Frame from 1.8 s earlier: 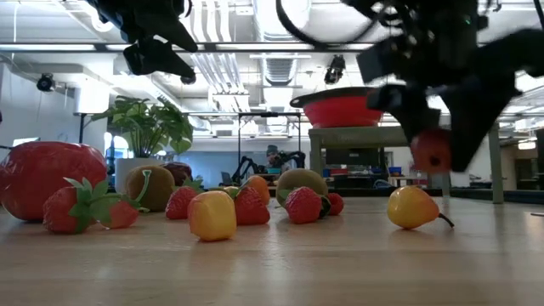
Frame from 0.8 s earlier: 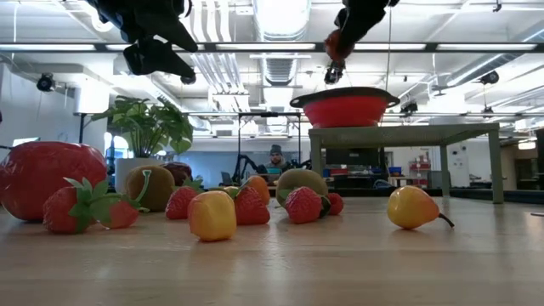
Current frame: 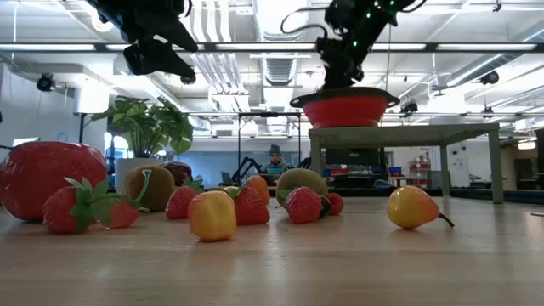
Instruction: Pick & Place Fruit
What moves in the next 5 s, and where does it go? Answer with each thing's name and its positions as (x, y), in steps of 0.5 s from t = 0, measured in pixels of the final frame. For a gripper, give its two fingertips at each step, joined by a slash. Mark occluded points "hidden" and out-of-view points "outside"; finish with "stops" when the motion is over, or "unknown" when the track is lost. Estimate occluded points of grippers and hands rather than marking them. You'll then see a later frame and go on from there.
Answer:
robot's right gripper: (323, 99)/(328, 100) (327, 105)/(333, 106) (327, 101)/(336, 102) (336, 73)/(341, 78) (332, 34)/(332, 43) (339, 4)/(333, 17) (354, 7)/(345, 21) (347, 3)/(337, 14) (345, 59)/(327, 69) (324, 157)/(301, 154) (304, 211)/(290, 198)

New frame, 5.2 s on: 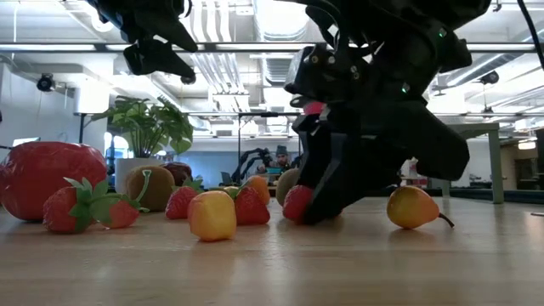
red strawberry: (302, 204) (297, 201) (298, 166) (301, 106) (312, 60) hidden hidden hidden hidden hidden hidden
robot's right gripper: (306, 222)/(293, 209) (299, 212)/(290, 204) (297, 198)/(289, 192) (308, 112)/(300, 109) (312, 58)/(310, 57) (320, 75)/(323, 76) (320, 101)/(323, 101) (323, 99)/(326, 99) (321, 88)/(323, 91) (321, 64)/(320, 68) (356, 65)/(355, 66)

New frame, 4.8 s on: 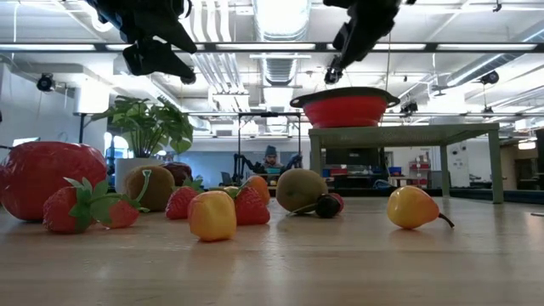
robot's left gripper: (191, 75)/(194, 51) (191, 75)/(194, 51) (191, 75)/(194, 51) (191, 75)/(194, 51) (191, 75)/(194, 51) (188, 70)/(193, 40) (195, 73)/(203, 51) (198, 69)/(200, 58) (160, 90)/(145, 75) (101, 75)/(59, 50) (113, 83)/(82, 68)
robot's right gripper: (344, 63)/(343, 66) (357, 62)/(357, 63) (332, 12)/(332, 12) (351, 40)/(351, 40) (373, 56)/(373, 56) (395, 134)/(395, 134) (388, 142)/(388, 142) (395, 108)/(395, 108) (351, 76)/(351, 76) (346, 112)/(346, 112) (318, 114)/(318, 114)

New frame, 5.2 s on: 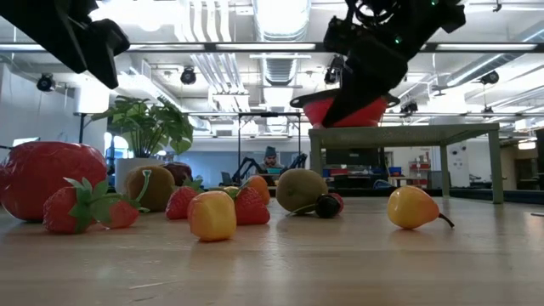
robot's right gripper: (324, 124)/(324, 124) (331, 158)/(332, 158) (323, 190)/(327, 186) (319, 198)/(323, 194) (316, 206)/(320, 202) (316, 205)/(318, 203) (315, 200)/(317, 199) (306, 75)/(307, 77) (326, 50)/(329, 51) (331, 98)/(334, 99) (332, 109)/(336, 110)

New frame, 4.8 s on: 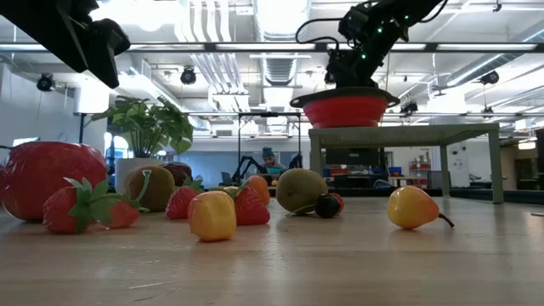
robot's right gripper: (333, 109)/(336, 110) (336, 110)/(339, 111) (334, 110)/(341, 111) (333, 108)/(340, 109) (317, 88)/(320, 91) (305, 39)/(305, 40) outside outside (392, 50)/(388, 54) (413, 94)/(394, 106) (425, 163)/(398, 165)

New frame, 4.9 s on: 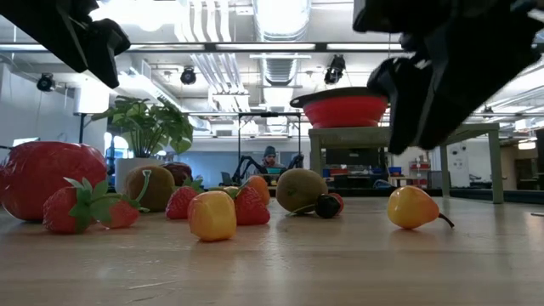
yellow pear with stem: (413, 207) (413, 207) (404, 207) (398, 208) (397, 209) (397, 209) (397, 209) (388, 179) (357, 105) (329, 62) (328, 62)
robot's right gripper: (422, 146)/(396, 151) (431, 228)/(404, 217) (415, 230)/(397, 222) (407, 226)/(382, 216) (392, 219)/(370, 211) (389, 218)/(375, 213) (390, 219)/(375, 214) (384, 208)/(369, 204) (347, 96)/(338, 100) (317, 63)/(317, 66) (319, 73)/(323, 75)

